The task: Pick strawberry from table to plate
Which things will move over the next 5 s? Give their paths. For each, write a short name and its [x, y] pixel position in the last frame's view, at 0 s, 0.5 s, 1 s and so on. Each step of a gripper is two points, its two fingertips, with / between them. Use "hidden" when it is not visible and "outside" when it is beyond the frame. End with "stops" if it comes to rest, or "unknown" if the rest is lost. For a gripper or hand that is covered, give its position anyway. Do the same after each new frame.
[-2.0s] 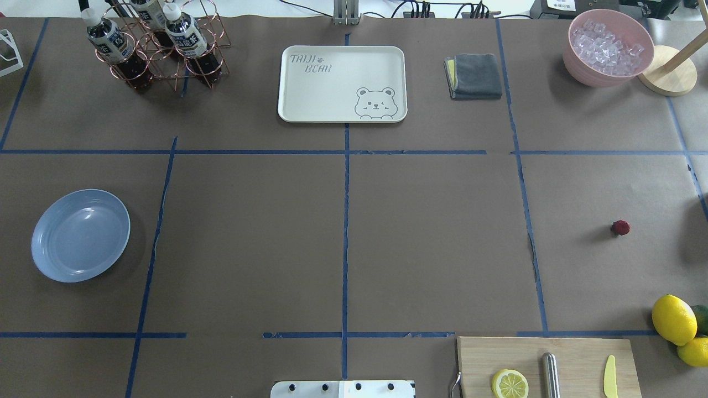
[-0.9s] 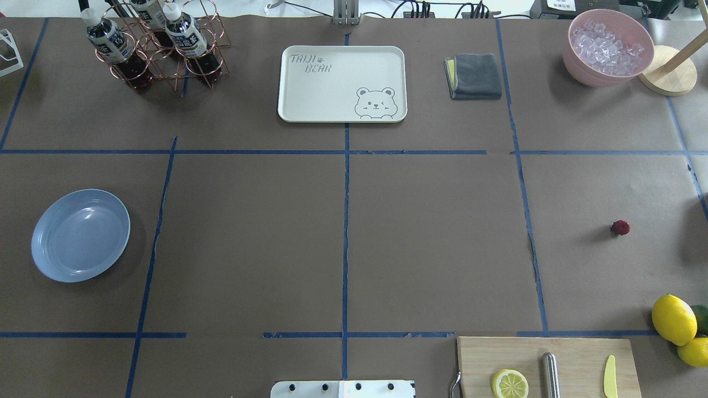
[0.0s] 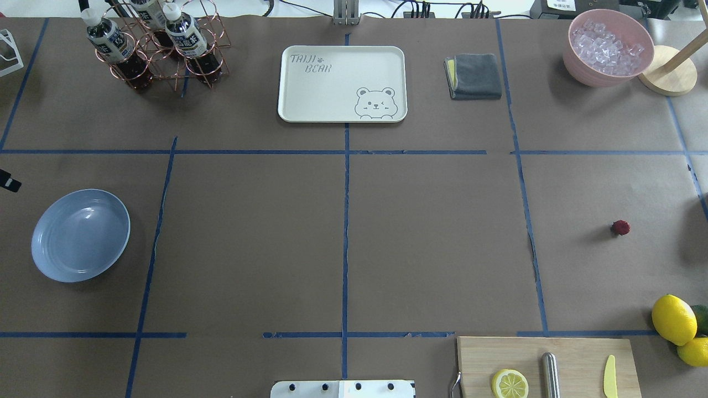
blue plate: [81, 235] [81, 235] [81, 235] [81, 235] [96, 224] [153, 199] [278, 213] [352, 240] [351, 243] stops
robot's left gripper: outside/[16, 186] [24, 204]/[52, 212] [34, 212]/[58, 219] [42, 217]/[57, 221] [64, 207]/[66, 207] [152, 195]/[153, 195] [281, 229]/[283, 229] [303, 242]/[305, 242] [303, 248]/[305, 247] [296, 249]/[319, 246] [296, 247]/[326, 243]
robot's right gripper: outside outside outside outside outside outside outside outside outside [687, 209]/outside [632, 218]/[670, 213]

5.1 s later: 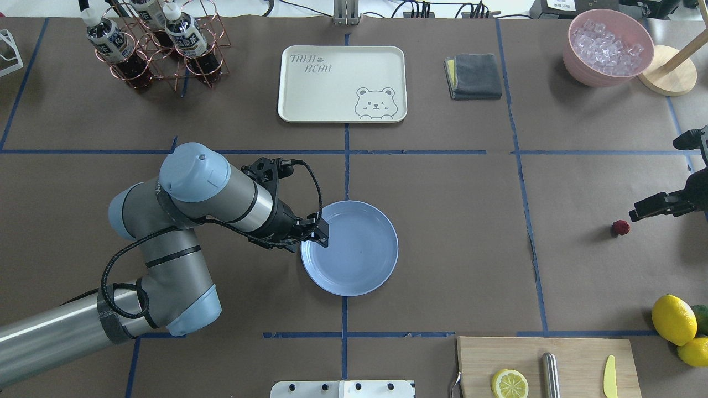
red strawberry: [621, 228] [621, 228] hidden hidden hidden [586, 215] [518, 216] [372, 232] [357, 234] hidden hidden
robot's left gripper: [297, 246]/[326, 242] [297, 246]/[327, 242] [297, 246]/[327, 241] [296, 243]/[327, 238] [296, 242]/[326, 236] [289, 243]/[320, 238] [246, 231]/[277, 225] [193, 217]/[226, 212] [183, 215]/[219, 210] stops
robot's right gripper: [627, 218]/[665, 213] [610, 226]/[648, 221] [605, 233]/[638, 227] [602, 233]/[632, 228] [607, 231]/[619, 228] [576, 219]/[589, 217] [462, 221]/[475, 223] [366, 228]/[380, 233] [347, 234]/[360, 240] [344, 241]/[357, 246] [343, 243]/[356, 249]

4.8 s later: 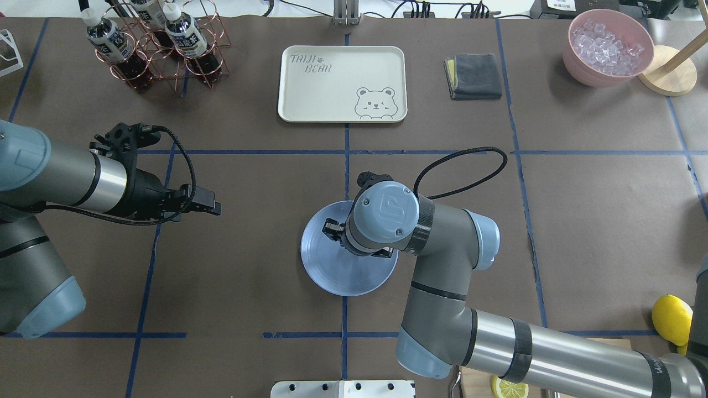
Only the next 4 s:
robot's left gripper: [182, 215]/[219, 210] [182, 215]/[219, 210] [181, 216]/[218, 210] [156, 206]/[193, 205] [65, 180]/[101, 190] outside outside outside outside
robot's right gripper: [343, 243]/[357, 248] [342, 243]/[358, 250] [331, 230]/[371, 247] [420, 213]/[462, 230] [586, 207]/[630, 208] outside outside stops

